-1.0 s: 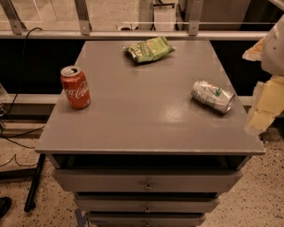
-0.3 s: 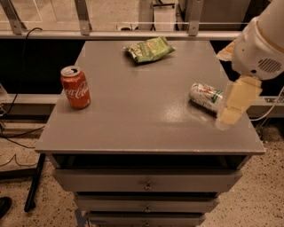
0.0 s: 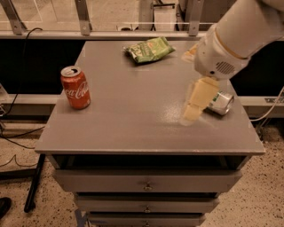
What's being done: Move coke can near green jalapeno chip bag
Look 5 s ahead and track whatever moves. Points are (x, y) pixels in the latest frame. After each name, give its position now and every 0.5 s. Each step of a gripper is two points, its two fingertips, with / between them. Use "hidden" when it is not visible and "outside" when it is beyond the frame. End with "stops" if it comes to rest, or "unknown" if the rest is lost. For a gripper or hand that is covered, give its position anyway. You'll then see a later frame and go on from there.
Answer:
red coke can: (75, 87) (75, 87) (75, 87) (75, 87) (75, 87) (75, 87) (75, 87) (75, 88) (75, 89) (112, 70) (130, 62)
robot gripper: (185, 122)/(183, 58) (158, 120)/(158, 57) (136, 116)/(138, 55) (114, 111)/(121, 53) (91, 103)/(106, 51) (78, 104)/(93, 56) (66, 104)/(80, 62) (59, 102)/(72, 67) (63, 95)/(74, 72) (101, 76)/(111, 54) (119, 67)/(129, 45)

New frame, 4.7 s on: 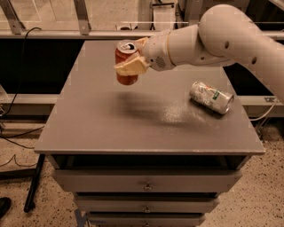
red coke can: (127, 63) (132, 62) (148, 59) (167, 52) (175, 48) (176, 46) (177, 46) (176, 45) (177, 46) stops
robot gripper: (116, 68)/(126, 46) (121, 67)/(130, 45) (137, 64)/(146, 43) (157, 56)/(166, 37) (165, 51)/(173, 35) (167, 50)/(175, 34) (167, 49)/(176, 33) (166, 48)/(175, 33) (162, 53)/(180, 29) (162, 58)/(188, 25) (175, 57)/(204, 23)

